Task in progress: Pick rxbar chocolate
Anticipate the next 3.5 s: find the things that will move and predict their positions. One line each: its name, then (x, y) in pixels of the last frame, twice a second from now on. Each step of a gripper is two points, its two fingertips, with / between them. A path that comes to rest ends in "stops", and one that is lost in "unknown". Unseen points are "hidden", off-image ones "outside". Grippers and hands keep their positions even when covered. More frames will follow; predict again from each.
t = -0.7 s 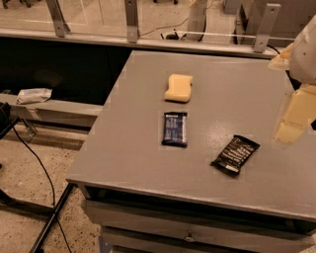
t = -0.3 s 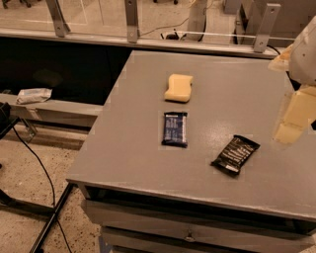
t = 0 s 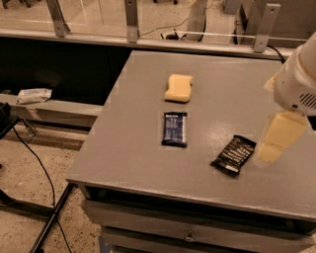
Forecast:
black chocolate rxbar: (235, 155) (235, 155) (235, 155) (235, 155) (235, 155) (236, 151) (238, 140) (239, 129)
robot gripper: (261, 163)/(266, 86) (243, 175)/(258, 108) (234, 179)/(253, 119) (229, 178)/(248, 125) (225, 178)/(244, 130) (226, 167)/(236, 145) (228, 154)/(235, 140) (229, 143)/(236, 131)

